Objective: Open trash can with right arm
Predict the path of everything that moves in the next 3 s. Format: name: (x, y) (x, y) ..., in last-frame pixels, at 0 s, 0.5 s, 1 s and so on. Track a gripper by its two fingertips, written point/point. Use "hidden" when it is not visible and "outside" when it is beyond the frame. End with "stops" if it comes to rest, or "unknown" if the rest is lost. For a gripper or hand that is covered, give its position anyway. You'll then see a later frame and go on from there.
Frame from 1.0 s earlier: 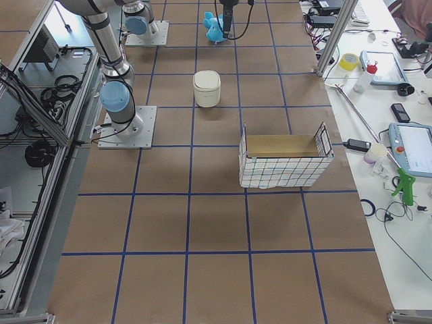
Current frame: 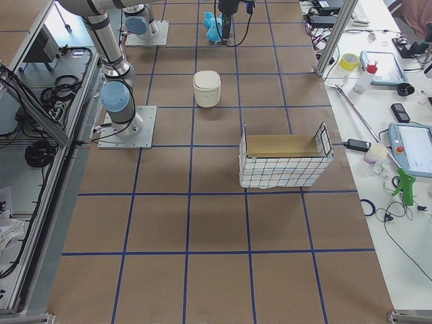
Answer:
cream trash can lid: (207, 79) (207, 79) (207, 79) (207, 78) (207, 77) (206, 74) (206, 70)
black robot gripper: (224, 44)/(224, 45) (217, 57)/(217, 58) (211, 70)/(211, 71) (207, 77)/(207, 78) (206, 78)/(206, 79) (210, 69)/(210, 70) (217, 52)/(217, 54)

